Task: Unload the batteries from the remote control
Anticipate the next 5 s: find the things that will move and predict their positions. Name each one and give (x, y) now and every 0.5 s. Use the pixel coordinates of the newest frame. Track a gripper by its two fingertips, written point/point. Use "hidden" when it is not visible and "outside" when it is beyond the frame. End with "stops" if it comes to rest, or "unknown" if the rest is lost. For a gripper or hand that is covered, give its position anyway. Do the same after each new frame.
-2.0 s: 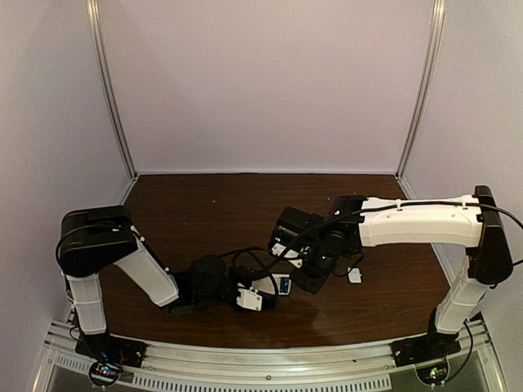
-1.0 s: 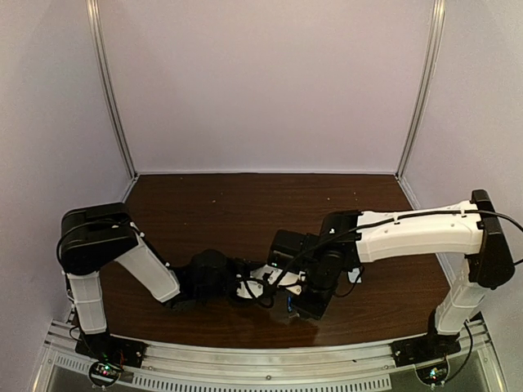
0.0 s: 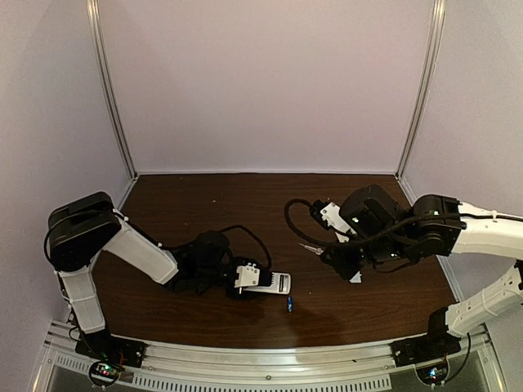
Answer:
clear-handled screwdriver: (320, 252) (320, 244) (321, 243) (324, 239) (312, 253) (289, 280) (272, 298) (263, 304) (258, 304) (270, 296) (274, 296)
left gripper: (267, 272)/(264, 294) (269, 274)/(266, 295) (270, 274)/(266, 296) (270, 270)/(267, 301) (258, 266)/(257, 303) (255, 271)/(252, 307) (255, 282)/(252, 311) (256, 294)/(253, 309) (258, 300)/(256, 307) (267, 293)/(265, 299) (270, 292)/(268, 298)
right gripper: (323, 251)/(320, 256) (324, 244)/(321, 250) (324, 243)/(321, 249) (328, 241)/(325, 247) (316, 254)/(313, 260) (293, 280)/(291, 286) (277, 298)/(275, 303) (268, 303)/(266, 309) (264, 300)/(263, 310) (277, 283)/(280, 307) (278, 284)/(284, 307)

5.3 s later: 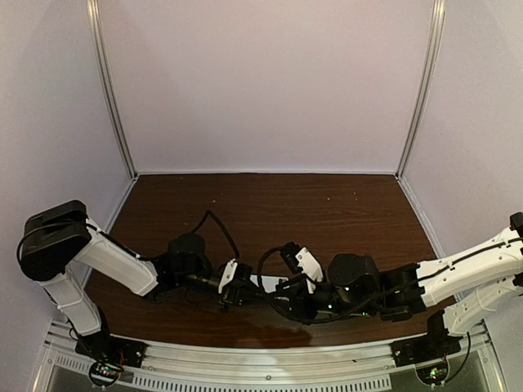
clear-handled screwdriver: (274, 296) (271, 296) (268, 296) (268, 296) (267, 295) (271, 294) (280, 292) (290, 287) (297, 286) (300, 283) (301, 281)
left gripper: (270, 293)/(268, 299) (268, 293)/(266, 298) (266, 292)/(264, 298) (266, 292)/(264, 299) (267, 288)/(264, 302) (262, 275)/(259, 305) (251, 265)/(250, 299) (250, 262)/(249, 296) (262, 264)/(259, 294) (270, 271)/(265, 293) (267, 273)/(263, 294)
right gripper: (276, 286)/(280, 309) (275, 286)/(276, 308) (270, 286)/(271, 306) (268, 289)/(268, 301) (267, 292)/(266, 299) (270, 292)/(269, 297) (279, 289)/(278, 295) (289, 284)/(288, 290) (296, 283)/(295, 288) (299, 280)/(298, 285) (299, 278)/(298, 284)

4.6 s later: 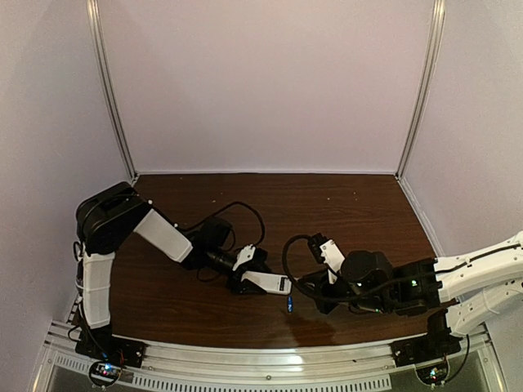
white remote control: (266, 282) (262, 283) (266, 281) (263, 270) (263, 268) (264, 275) stops
clear-handled screwdriver: (301, 282) (301, 281) (304, 276) (313, 274) (312, 273) (306, 271) (302, 274) stops
dark purple-blue battery: (282, 284) (278, 287) (282, 281) (280, 268) (279, 266) (280, 275) stops
left gripper: (271, 273)/(266, 293) (266, 274)/(262, 295) (268, 271)/(265, 293) (262, 258)/(262, 282) (261, 257)/(261, 280) (263, 263)/(261, 287) stops
right gripper: (299, 278)/(298, 284) (299, 278)/(298, 284) (303, 273)/(302, 279) (308, 271)/(308, 276) (306, 270)/(305, 275) (302, 268)/(301, 274) (298, 271)/(297, 277) stops

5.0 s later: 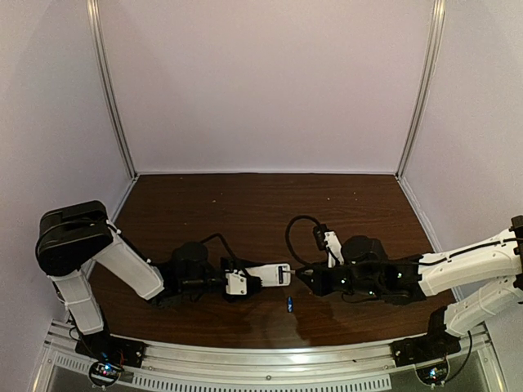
white remote control: (264, 275) (267, 273) (267, 270) (266, 269) (267, 272) (266, 274) (264, 278) (263, 278) (262, 273) (262, 271) (260, 265)
clear-handled screwdriver: (299, 272) (303, 269) (306, 264) (304, 267) (301, 266) (301, 267) (299, 271) (297, 272) (296, 271) (297, 270) (306, 260)
dark purple-blue battery: (280, 274) (283, 271) (282, 268) (283, 268) (283, 270) (282, 273) (280, 278) (279, 278) (297, 291) stops
left gripper: (265, 263)/(265, 287) (267, 260)/(266, 285) (267, 258)/(267, 282) (267, 257)/(267, 282) (267, 259)/(267, 284) (266, 262)/(266, 286) (264, 267)/(264, 290) (263, 266)/(263, 290) (262, 261)/(263, 285) (263, 259)/(264, 283) (260, 253)/(261, 277)
right gripper: (295, 269)/(295, 275) (298, 266)/(298, 272) (302, 262)/(301, 267) (299, 264)/(299, 270) (298, 264)/(297, 270) (297, 264)/(297, 269) (294, 268)/(294, 274) (292, 269)/(292, 274) (291, 268)/(291, 274) (292, 267)/(292, 273) (301, 258)/(300, 264)

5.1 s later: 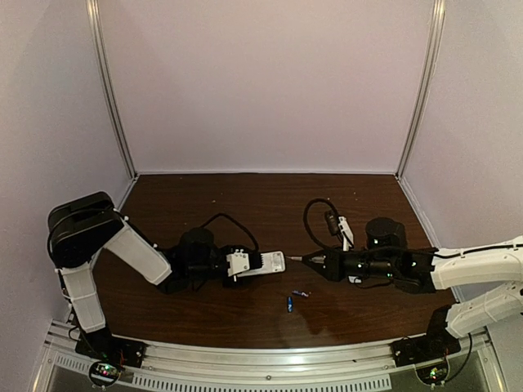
white remote control: (259, 264) (257, 270) (258, 273) stops
clear-handled screwdriver: (307, 259) (317, 261) (321, 263) (321, 264) (318, 266) (305, 272) (290, 277) (282, 279) (279, 279) (277, 276) (279, 265)
left gripper: (259, 252)/(261, 276) (260, 259)/(259, 282) (260, 261)/(259, 285) (256, 258)/(256, 291) (256, 255)/(254, 290) (265, 264)/(263, 295) (275, 268)/(273, 291) (278, 274)/(277, 286) (278, 276)/(277, 282) (279, 273)/(278, 279) (274, 264)/(274, 270)
right gripper: (302, 256)/(302, 262) (313, 258)/(312, 264) (316, 260)/(315, 266) (316, 260)/(315, 266) (314, 263)/(313, 269) (301, 269)/(300, 274) (287, 274)/(286, 280) (279, 277)/(279, 282) (277, 276)/(276, 282) (276, 271)/(281, 282) (291, 256)/(297, 265)

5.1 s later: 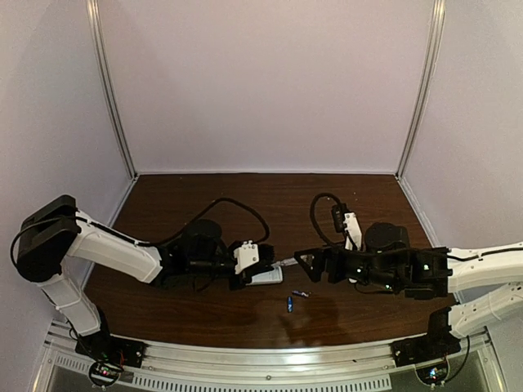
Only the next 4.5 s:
clear-handled screwdriver: (279, 264) (268, 233) (245, 239) (224, 252) (222, 267) (223, 273) stops
left gripper: (274, 263)/(274, 269) (257, 239)/(260, 244) (237, 246)/(241, 249) (219, 257)/(224, 259) (217, 272)/(222, 275) (217, 275)/(223, 279) (218, 275)/(225, 281) (208, 251)/(219, 257) (196, 217)/(206, 218) (168, 197)/(176, 198)
right gripper: (294, 253)/(299, 262) (316, 243)/(324, 258) (312, 250)/(320, 267) (304, 262)/(313, 279) (297, 281)/(307, 300) (295, 285)/(305, 305) (293, 286)/(305, 309) (304, 259)/(314, 284) (325, 217)/(332, 245) (346, 192)/(348, 217)

